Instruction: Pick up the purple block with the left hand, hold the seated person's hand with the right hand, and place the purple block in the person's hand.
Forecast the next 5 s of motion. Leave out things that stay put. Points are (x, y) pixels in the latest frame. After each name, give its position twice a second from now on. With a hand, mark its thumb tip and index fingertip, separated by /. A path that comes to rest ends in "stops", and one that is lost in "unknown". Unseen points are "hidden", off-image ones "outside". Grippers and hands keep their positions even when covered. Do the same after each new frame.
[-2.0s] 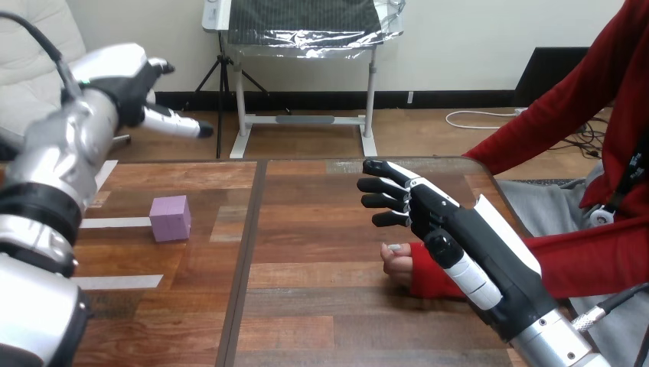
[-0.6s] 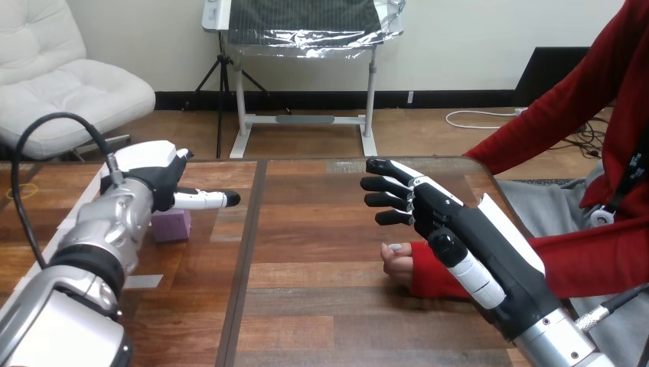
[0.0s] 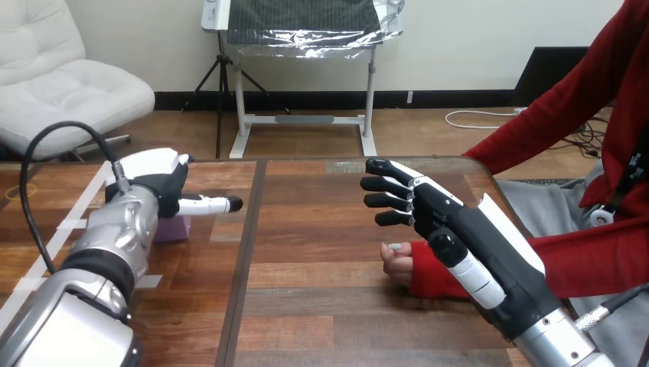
purple block: (170, 218) (170, 218) (170, 218) (170, 218) (171, 219) (172, 221) (172, 222) (174, 225) (176, 228) (178, 232) (181, 238)
left robot hand: (241, 204)/(192, 160) (239, 215)/(190, 171) (236, 220)/(186, 177) (233, 226)/(183, 182) (231, 225)/(182, 187) (230, 223)/(181, 191) (229, 221)/(180, 195) (230, 218)/(182, 195) (230, 216)/(184, 196) (230, 214)/(186, 199) (230, 212)/(189, 206)

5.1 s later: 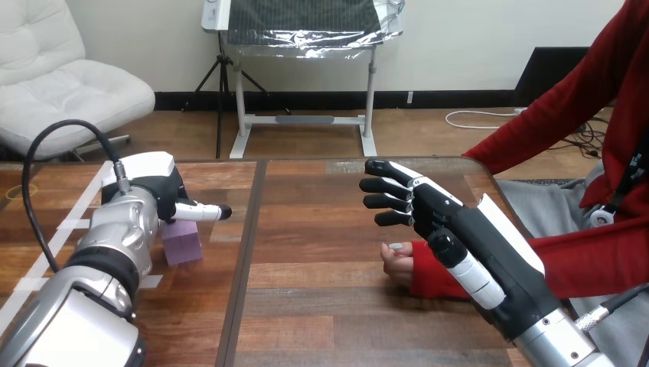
left robot hand: (230, 212)/(190, 207) (226, 213)/(188, 208) (225, 213)/(188, 208) (225, 212)/(188, 206) (228, 205)/(191, 200) (232, 193)/(194, 189) (232, 177)/(194, 171) (232, 155)/(191, 148) (234, 160)/(196, 146) (234, 208)/(202, 176) (225, 246)/(199, 194)

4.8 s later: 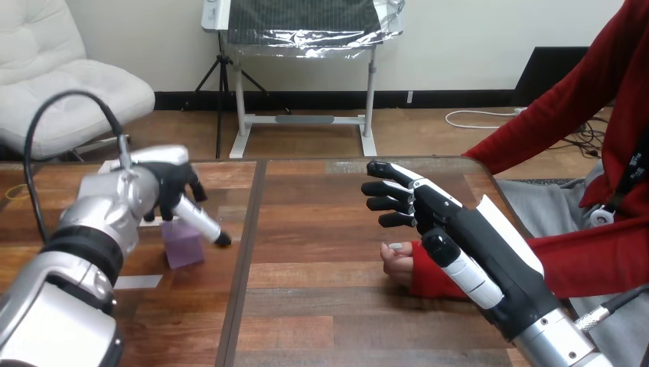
purple block: (182, 241) (175, 230) stops
left robot hand: (228, 243)/(203, 199) (221, 250)/(195, 190) (217, 255)/(189, 193) (213, 259)/(187, 192) (212, 258)/(186, 191) (212, 258)/(186, 190) (212, 255)/(186, 188) (213, 252)/(186, 185) (213, 250)/(186, 182) (214, 247)/(187, 179) (212, 252)/(186, 183)

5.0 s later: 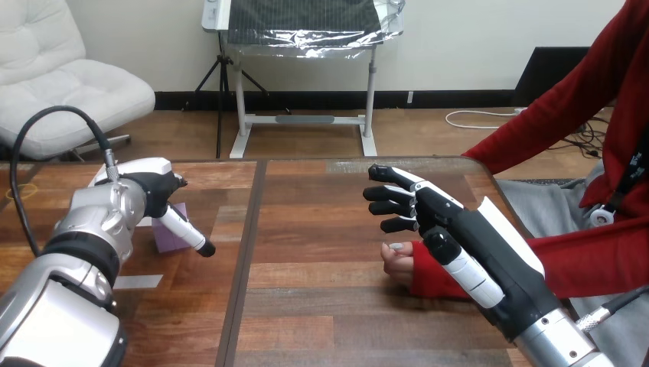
purple block: (171, 228) (171, 228) (173, 228) (173, 227) (173, 227) (175, 227) (177, 227) (179, 227) (182, 227) stops
left robot hand: (212, 252)/(186, 183) (200, 264)/(177, 190) (195, 271)/(172, 197) (194, 275)/(168, 204) (200, 270)/(168, 205) (200, 267)/(168, 204) (197, 268)/(170, 204) (192, 269)/(173, 204) (187, 270)/(176, 205) (182, 266)/(179, 207) (180, 264)/(180, 210)

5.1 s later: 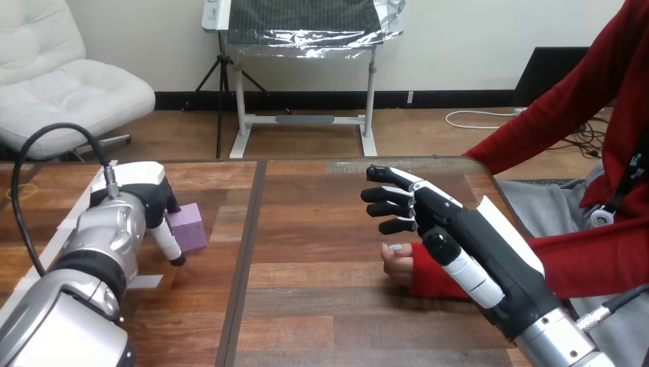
purple block: (187, 228) (188, 229) (189, 231) (192, 232) (194, 234) (191, 240) stops
left robot hand: (180, 264)/(180, 211) (182, 262)/(180, 213) (184, 259)/(182, 214) (187, 257)/(184, 216) (190, 255)/(186, 217) (198, 248)/(182, 222) (207, 242)/(180, 224) (206, 239)/(181, 221) (208, 233)/(184, 215) (214, 220)/(188, 203) (220, 202)/(192, 186)

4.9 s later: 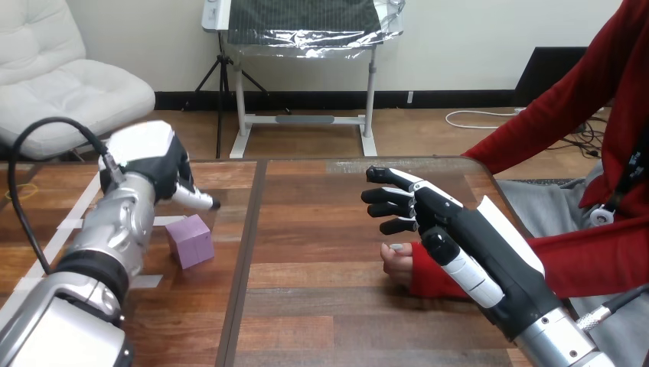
left robot hand: (218, 206)/(192, 190) (226, 186)/(196, 172) (233, 197)/(202, 176) (240, 209)/(207, 179) (243, 215)/(209, 176) (241, 211)/(203, 162) (238, 210)/(198, 152) (236, 216)/(196, 156) (240, 225)/(201, 163) (241, 234)/(203, 172) (241, 239)/(203, 178)

